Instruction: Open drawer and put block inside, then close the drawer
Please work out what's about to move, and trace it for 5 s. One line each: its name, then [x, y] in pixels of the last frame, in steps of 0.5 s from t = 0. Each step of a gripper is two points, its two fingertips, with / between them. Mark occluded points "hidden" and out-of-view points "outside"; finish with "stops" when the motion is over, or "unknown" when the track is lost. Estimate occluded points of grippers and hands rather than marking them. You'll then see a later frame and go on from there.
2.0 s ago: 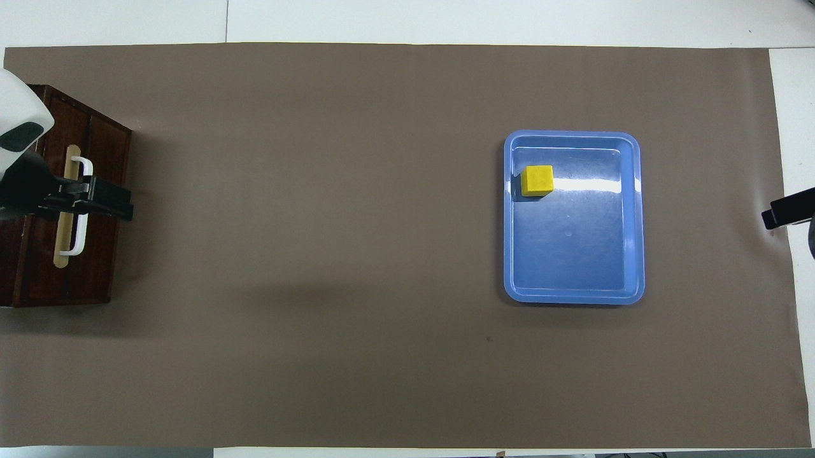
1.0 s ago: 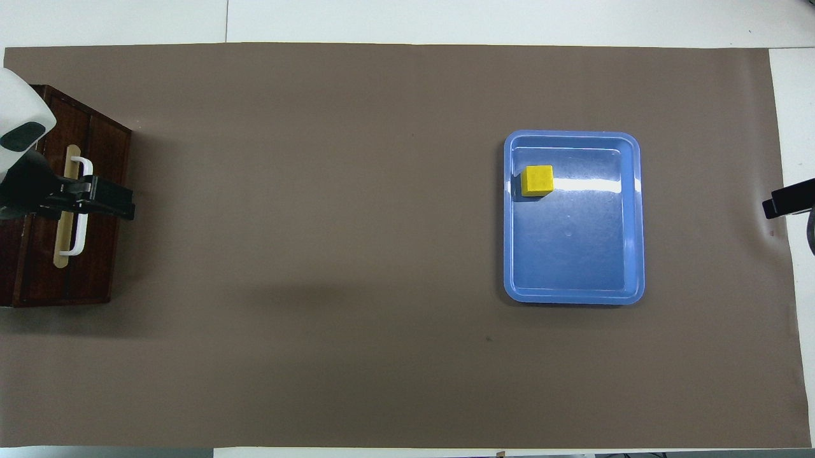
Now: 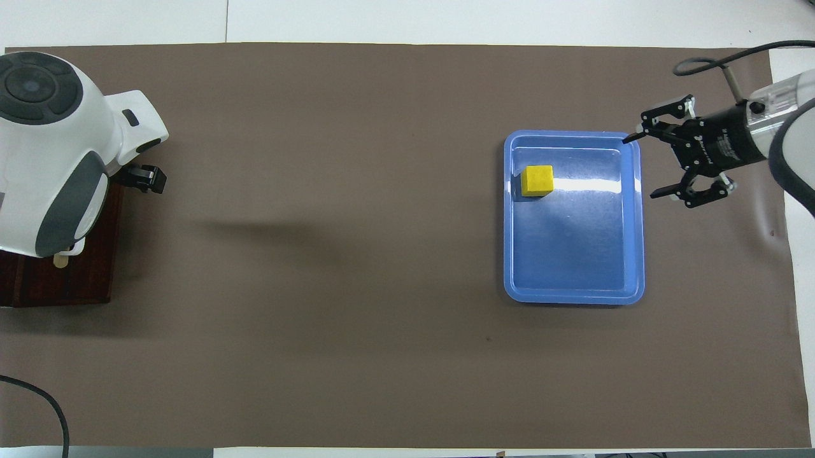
wooden drawer with white handle: [38, 201] [38, 201] [38, 201] [38, 201] [38, 201] [45, 201] [61, 202] [75, 202] stops
robot's left gripper: [143, 185]/[79, 169] [132, 194]/[72, 177] [132, 204]/[73, 189] [132, 213]/[74, 199] [135, 213]/[77, 199] [144, 212]/[88, 197] [172, 213]/[118, 197] [189, 218]/[136, 201] [196, 220]/[144, 203] [193, 217]/[139, 199] [181, 209]/[121, 191]
robot's right gripper: [652, 191]/[626, 141] [592, 190]/[579, 141] [576, 193]/[566, 149] [561, 192]/[553, 150] [554, 191]/[547, 148] [542, 190]/[535, 147] [541, 192]/[534, 150] [541, 193]/[534, 151] [543, 196]/[535, 153] [545, 202]/[536, 159] [547, 201]/[539, 161]

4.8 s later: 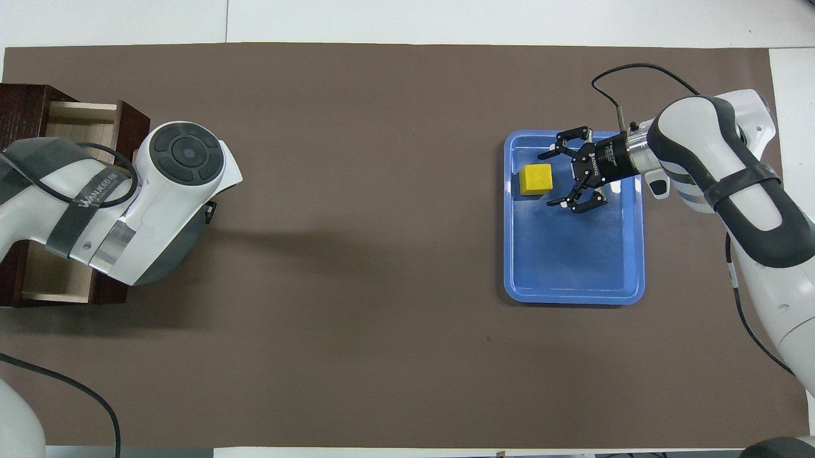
yellow block: [536, 179] [536, 179] [536, 179] [535, 178] [529, 151] [473, 136] [413, 136] [378, 142] [368, 143] [362, 146] [362, 146]
robot's left gripper: [186, 213]/[130, 195] [184, 198]/[120, 185] [202, 174]/[134, 182] [240, 166]/[181, 197] [265, 165]/[224, 216] [278, 156]/[254, 216] [277, 143]/[268, 204] [307, 132]/[303, 189] [327, 138]/[325, 197] [329, 124]/[330, 183] [339, 119]/[341, 176]
robot's right gripper: [547, 202]/[539, 159] [547, 199]/[539, 159] [546, 198]/[539, 161] [541, 192]/[536, 168] [542, 165]/[538, 138] [483, 150]/[478, 118] [417, 153]/[415, 119] [386, 160]/[385, 126] [374, 160]/[375, 125] stops

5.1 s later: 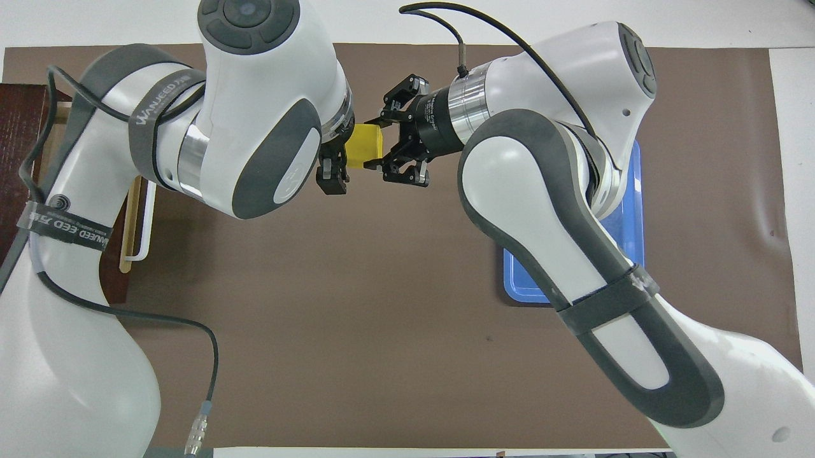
yellow block: [362, 146] [362, 148] [362, 150] [362, 151] [361, 151] [310, 135] [196, 114] [97, 107] [69, 131] [70, 159] [73, 181]
robot's left gripper: [340, 119]/[341, 176] [349, 127]/[349, 184] [349, 137]/[350, 176] [349, 139]/[349, 172] [349, 140]/[350, 173] [305, 127]/[305, 160] [188, 94]/[183, 127] [85, 90]/[78, 124] [67, 116]/[59, 149] [71, 145]/[62, 176] [76, 168]/[68, 198]
robot's right gripper: [369, 163]/[370, 128] [369, 163]/[370, 128] [367, 167]/[367, 133] [367, 168]/[367, 133] [374, 171]/[377, 112] [475, 142]/[476, 83] [605, 155]/[573, 103] [726, 162]/[665, 138] outside/[744, 186] [807, 219]/[735, 224] outside/[746, 208]

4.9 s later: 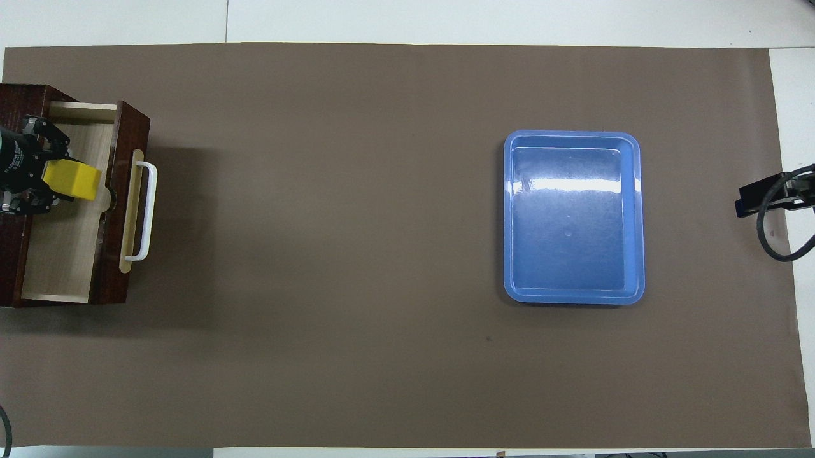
yellow block: [73, 179] [78, 189] [83, 199] [86, 204] [88, 206] [89, 208] [89, 209] [89, 209] [89, 209] hidden hidden
wooden drawer with white handle: [81, 202] [81, 202] [81, 202] [81, 202] [81, 202] [81, 202] [81, 202] [81, 202] [81, 202] [59, 201] [42, 201]
robot's left gripper: [74, 164]/[66, 195] [82, 176]/[74, 206] [84, 183]/[77, 213] [95, 193]/[88, 222] [97, 195]/[90, 224] [89, 179]/[79, 228] [42, 158]/[31, 217] [89, 157]/[77, 218] [153, 164]/[147, 218] [107, 166]/[99, 218] [64, 173]/[56, 225]

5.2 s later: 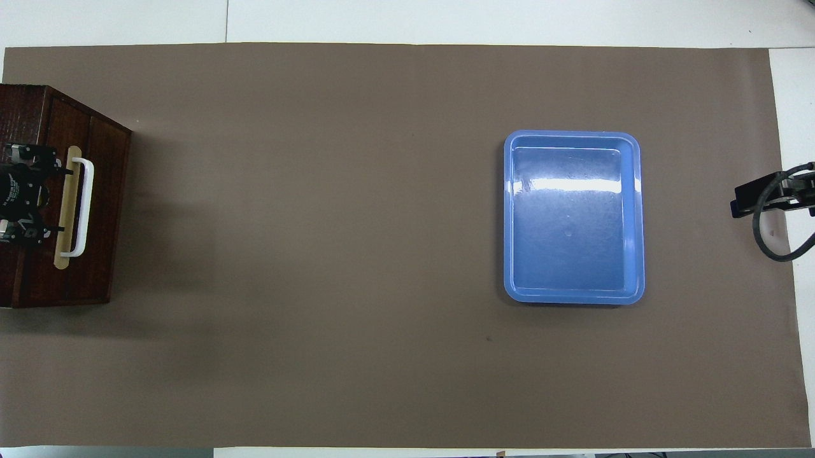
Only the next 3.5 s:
robot's left gripper: [63, 173]/[55, 225] [60, 167]/[51, 220] [45, 155]/[17, 212] [42, 179]/outside [53, 207]/outside [74, 218]/[5, 230] [101, 215]/[31, 221] [105, 223]/[35, 227]
robot's right gripper: [811, 208]/[738, 209] [814, 206]/[740, 207] outside/[744, 204] outside/[747, 199] stops

